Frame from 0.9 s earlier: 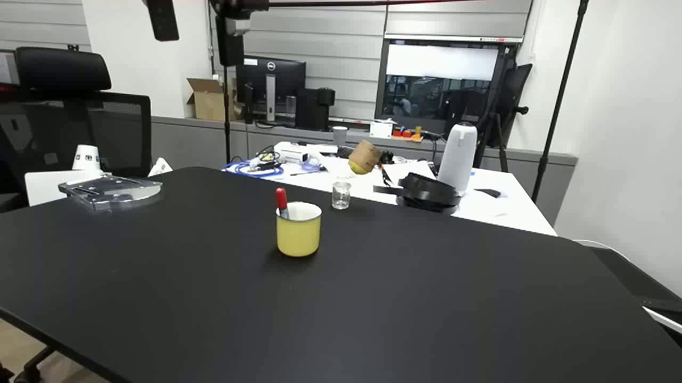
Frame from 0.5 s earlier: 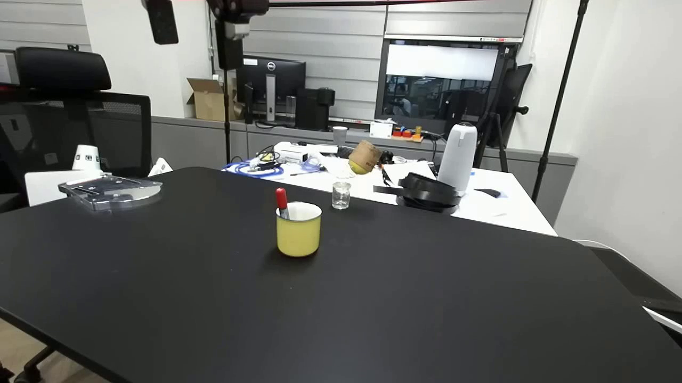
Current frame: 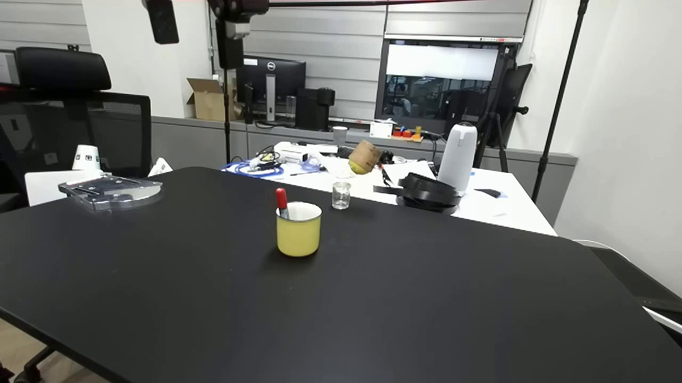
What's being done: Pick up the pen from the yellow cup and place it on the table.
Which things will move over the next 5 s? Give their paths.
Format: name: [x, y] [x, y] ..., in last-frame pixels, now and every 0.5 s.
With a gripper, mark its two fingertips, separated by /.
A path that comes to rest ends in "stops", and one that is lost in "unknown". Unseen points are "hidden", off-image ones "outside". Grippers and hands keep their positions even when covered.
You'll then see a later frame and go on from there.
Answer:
red-capped marker pen: [285, 219] [285, 219] [285, 219] [285, 219] [285, 219] [285, 219] [286, 219] [296, 220] [300, 206] [307, 165] [337, 149]
gripper: [233, 64]/[173, 42] [271, 105]/[216, 84] [295, 156]/[246, 141] [317, 185]/[273, 177] [310, 190]/[268, 184] [303, 189]/[261, 183] [299, 201]/[274, 198] [298, 207]/[289, 206] [301, 195]/[293, 195] [308, 150]/[299, 149] [339, 129]/[330, 129]

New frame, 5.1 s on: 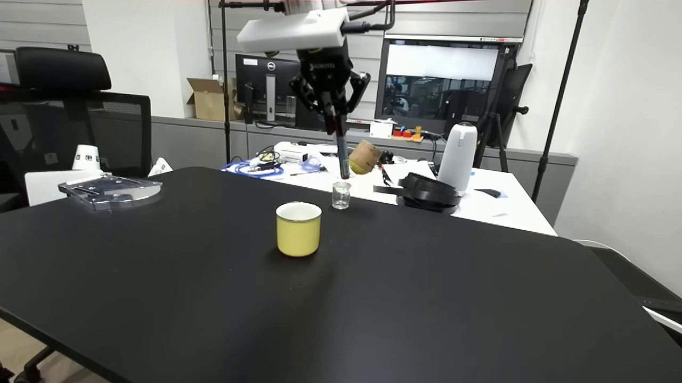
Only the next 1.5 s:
red-capped marker pen: [341, 147] [344, 176] [338, 203] [357, 272]
gripper: [342, 132]/[333, 132] [345, 166]/[337, 164] [339, 196]/[331, 193] [347, 211]/[319, 201]

